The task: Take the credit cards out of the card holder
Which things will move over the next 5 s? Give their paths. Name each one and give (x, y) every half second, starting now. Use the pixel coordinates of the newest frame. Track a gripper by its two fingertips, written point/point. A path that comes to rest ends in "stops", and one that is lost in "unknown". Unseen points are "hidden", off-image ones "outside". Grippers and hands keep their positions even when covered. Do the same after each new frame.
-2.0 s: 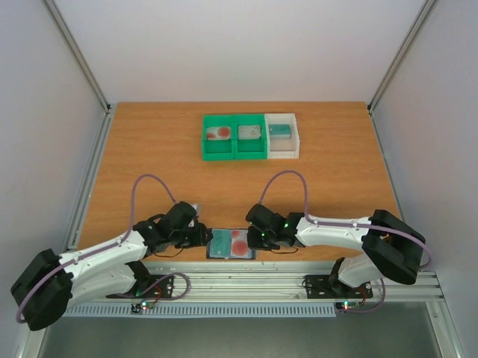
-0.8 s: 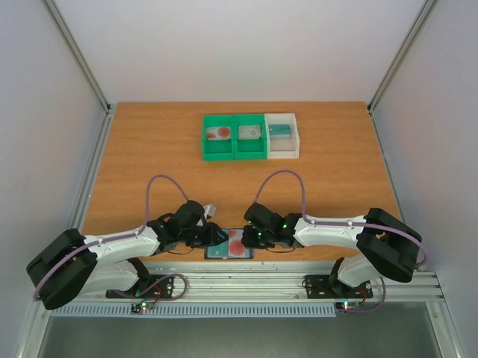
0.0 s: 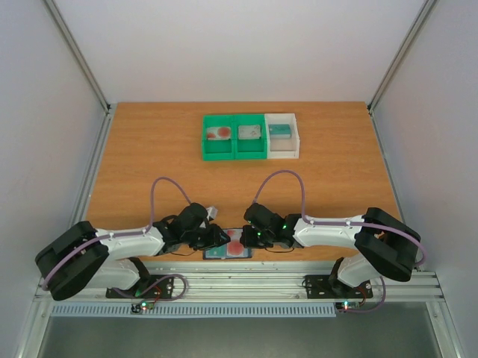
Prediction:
white card with red circles: (235, 243) (235, 243) (234, 243) (234, 243) (233, 242) (232, 241) (229, 240) (226, 239) (228, 240) (228, 240) (222, 233)
robot's left gripper: (225, 241)/(230, 239) (227, 241)/(227, 241) (227, 238)/(227, 238) (221, 241)/(226, 239) (226, 241)/(228, 241) (225, 239)/(225, 239) (221, 238)/(221, 238) (219, 237)/(219, 237) (221, 238)/(221, 238) (224, 238)/(226, 238) (219, 233)/(220, 233)
robot's right gripper: (241, 241)/(244, 241) (241, 241)/(243, 241) (241, 240)/(243, 240) (241, 240)/(243, 240) (240, 240)/(242, 240) (240, 240)/(242, 240) (240, 239)/(242, 239) (241, 241)/(245, 241) (236, 241)/(239, 241) stops

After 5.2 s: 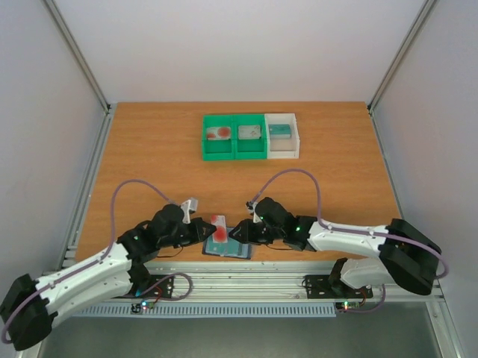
white card with red circles: (219, 229) (217, 218) (221, 224) (226, 235) (230, 246) (231, 252) (228, 246) (218, 219) (208, 186) (206, 153) (210, 133)
robot's left gripper: (215, 228)/(215, 228) (213, 218)/(213, 218) (214, 221)/(215, 220) (210, 231)/(212, 233) (210, 242)/(212, 246) (214, 245)/(215, 247) (216, 244)/(216, 244) (205, 221)/(206, 221) (197, 189)/(197, 189) (200, 151)/(200, 150) (202, 137)/(202, 137)
robot's right gripper: (230, 235)/(235, 236) (223, 225)/(232, 228) (225, 226)/(225, 227) (235, 241)/(235, 240) (241, 252)/(241, 252) (242, 256)/(242, 256) (241, 257)/(242, 252) (243, 246)/(253, 231) (245, 243)/(256, 229) stops

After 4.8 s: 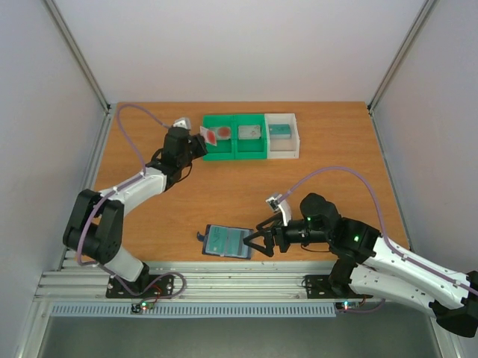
white card with red circles: (208, 136) (213, 130) (218, 127) (222, 128) (221, 131) stops
robot's left gripper: (201, 138)/(202, 138) (207, 131)/(207, 131) (213, 128)/(213, 127) (215, 128)/(216, 128) (215, 128)/(217, 127) (212, 129)/(220, 126) (201, 127)/(216, 123) (190, 184)/(205, 181) (194, 226)/(206, 223) (200, 238)/(207, 236) (205, 241)/(207, 239)
robot's right gripper: (244, 241)/(257, 228) (244, 240)/(258, 227) (244, 237)/(260, 226) (244, 236)/(261, 225) (247, 235)/(264, 224) (247, 233)/(265, 222) (247, 228)/(269, 220) (247, 231)/(263, 228) (241, 237)/(251, 236) (240, 242)/(247, 242) (241, 244)/(248, 244)

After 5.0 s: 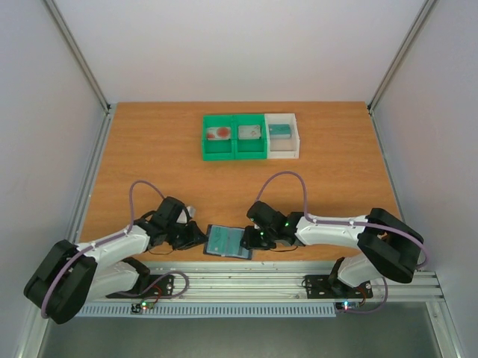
robot's right gripper: (241, 244)/(248, 244) (238, 244)/(246, 244) (233, 242)/(240, 242) (226, 241)/(234, 241) (218, 241)/(227, 242) (216, 240)/(226, 241) (222, 241)/(228, 241) (225, 242)/(230, 242) (224, 241)/(229, 242) stops

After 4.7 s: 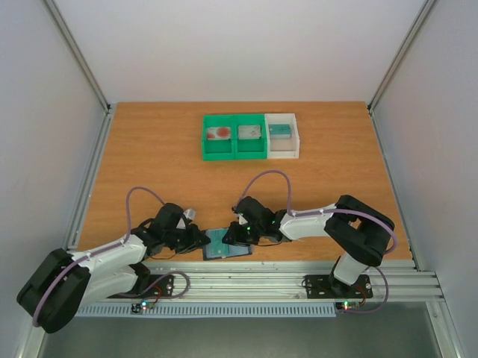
teal credit card: (218, 242) (223, 241) (230, 239) (239, 237) (232, 232) (222, 225) (220, 225) (220, 233) (221, 241) stops
robot's left gripper: (208, 242)/(210, 241) (208, 241)/(210, 240) (208, 241)/(210, 240) (207, 242)/(211, 239) (204, 234)/(213, 229) (213, 227)/(218, 223) (215, 222)/(215, 222) (216, 234)/(216, 234) (216, 241)/(216, 241) stops
robot's right gripper: (223, 241)/(226, 242) (226, 239)/(226, 239) (232, 236)/(232, 236) (242, 236)/(242, 236) (238, 230)/(238, 230) (226, 222)/(226, 222) (228, 223)/(231, 224) (241, 217)/(247, 215) (233, 233)/(240, 229) (231, 236)/(235, 234) (230, 234)/(230, 234)

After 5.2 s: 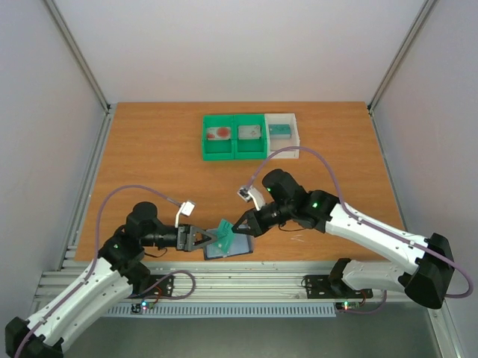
teal credit card: (224, 236) (251, 202) (278, 168) (289, 144) (287, 128) (283, 125) (279, 125) (278, 125) (279, 130) stops
robot's left gripper: (212, 237)/(216, 239) (201, 230)/(214, 230) (193, 234)/(212, 229) (198, 236)/(216, 231) (202, 234)/(219, 230) (205, 234)/(221, 230) (205, 233)/(221, 229) (205, 231)/(221, 227) (201, 235)/(218, 230) (194, 239)/(211, 233) (195, 234)/(210, 229)
robot's right gripper: (233, 230)/(233, 230) (258, 204)/(258, 204) (285, 165)/(285, 165) (295, 146)/(295, 146) (292, 127)/(292, 127) (286, 123)/(286, 123) (281, 122)/(282, 122) (279, 122)/(282, 123) (283, 117)/(290, 120) (283, 131)/(290, 136) (272, 164)/(278, 168)

